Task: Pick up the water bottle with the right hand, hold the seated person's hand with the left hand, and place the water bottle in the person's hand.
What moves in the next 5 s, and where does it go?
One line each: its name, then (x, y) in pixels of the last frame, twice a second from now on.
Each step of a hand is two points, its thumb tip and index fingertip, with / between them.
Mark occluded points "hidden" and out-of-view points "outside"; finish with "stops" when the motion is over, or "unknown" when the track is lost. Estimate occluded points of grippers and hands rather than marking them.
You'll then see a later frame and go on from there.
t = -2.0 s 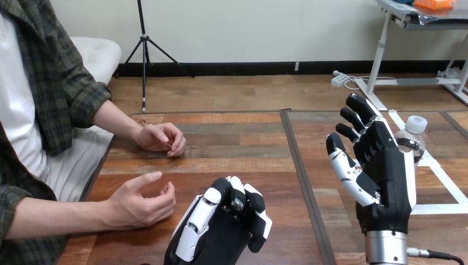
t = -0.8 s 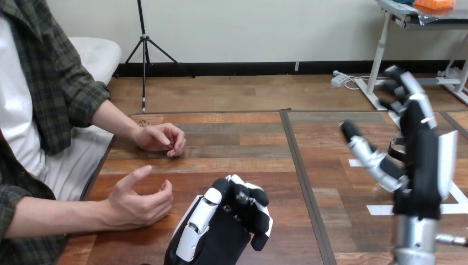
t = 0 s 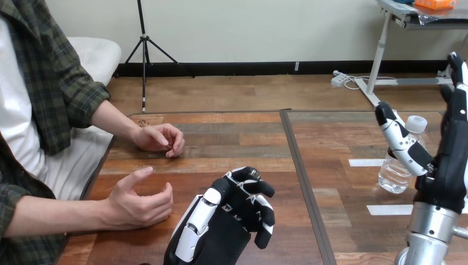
clear water bottle with black band: (403, 155) (403, 155) (403, 155) (403, 155) (403, 155) (403, 155) (391, 156) (378, 162) (369, 168) (376, 166) (375, 165)
left robot hand: (223, 180)/(257, 175) (223, 182)/(259, 174) (222, 184)/(261, 172) (222, 185)/(262, 171) (222, 185)/(262, 171) (221, 185)/(262, 171) (218, 185)/(261, 170) (216, 184)/(260, 169) (214, 183)/(258, 168) stops
right robot hand: (381, 105)/(453, 55) (383, 107)/(458, 62) (385, 110)/(463, 69) (384, 113)/(465, 77) (377, 116)/(450, 86) (371, 118)/(435, 94) (366, 117)/(430, 94) (361, 122)/(428, 95) (359, 127)/(426, 97) (363, 128)/(428, 97) (361, 129)/(423, 97)

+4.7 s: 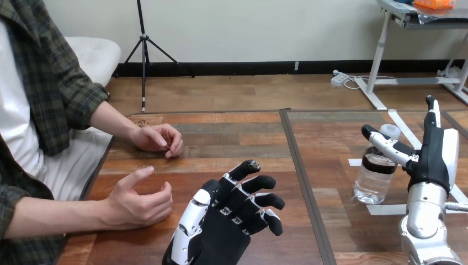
clear water bottle with black band: (378, 165) (373, 164) (369, 163) (364, 162) (360, 160) (350, 153) (343, 148) (337, 143) stops
right robot hand: (365, 128)/(429, 97) (358, 130)/(419, 97) (352, 132)/(408, 96) (346, 134)/(399, 95) (342, 135)/(396, 94) (339, 136)/(393, 93) (335, 138)/(387, 95) (329, 140)/(380, 100) (336, 144)/(385, 103) (339, 150)/(383, 112) (339, 150)/(382, 113)

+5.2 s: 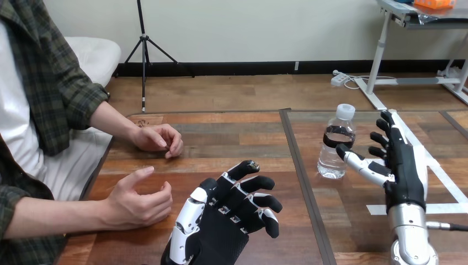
right robot hand: (339, 148)/(384, 113) (341, 143)/(387, 119) (337, 141)/(379, 118) (332, 129)/(375, 106) (331, 123)/(374, 100) (332, 123)/(375, 100) (331, 124)/(374, 101) (328, 130)/(370, 105) (324, 136)/(364, 113) (322, 135)/(363, 111) (319, 132)/(361, 107)

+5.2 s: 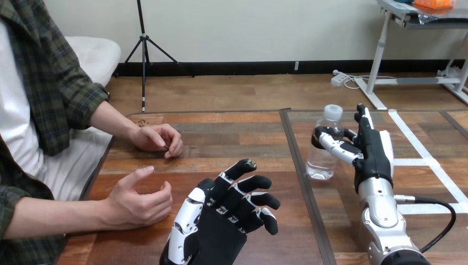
clear water bottle with black band: (325, 143) (325, 145) (325, 147) (325, 148) (325, 149) (325, 151) (325, 151) (324, 151) (320, 150) (319, 150) (317, 152)
right robot hand: (318, 131)/(361, 106) (316, 136)/(358, 111) (314, 141)/(355, 117) (311, 144)/(351, 120) (308, 148)/(348, 122) (306, 152)/(346, 125) (303, 156)/(343, 126) (301, 159)/(338, 129) (299, 161)/(327, 136) (299, 161)/(323, 137) (296, 161)/(317, 138)

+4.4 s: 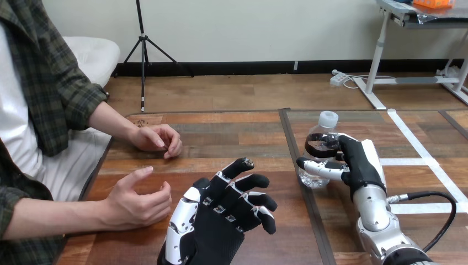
right robot hand: (299, 161)/(324, 137) (296, 161)/(318, 138) (293, 161)/(313, 139) (291, 160)/(307, 140) (292, 158)/(308, 141) (294, 156)/(311, 141) (295, 155)/(312, 141) (294, 155)/(312, 141) (294, 153)/(312, 139) (295, 148)/(313, 133) (296, 138)/(314, 123)

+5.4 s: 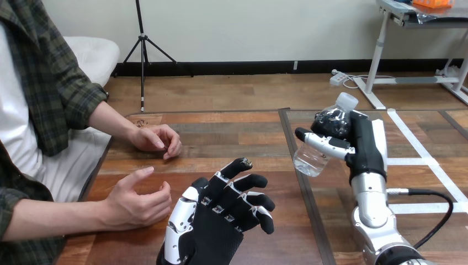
clear water bottle with black band: (325, 135) (330, 130) (332, 126) (327, 124) (323, 132) (320, 131) (318, 128) (316, 128) (313, 129) stops
left robot hand: (200, 180)/(249, 163) (203, 179)/(251, 164) (206, 177)/(244, 158) (216, 185)/(227, 147) (229, 219)/(214, 149) (197, 222)/(182, 145) (154, 215)/(145, 139) (131, 211)/(120, 137) (122, 218)/(111, 143) (122, 233)/(117, 162) (124, 242)/(124, 177)
right robot hand: (298, 132)/(317, 116) (302, 127)/(320, 110) (304, 124)/(323, 106) (298, 125)/(317, 103) (293, 134)/(310, 110) (291, 134)/(308, 109) (289, 132)/(305, 106) (286, 133)/(302, 107) (283, 134)/(299, 108) stops

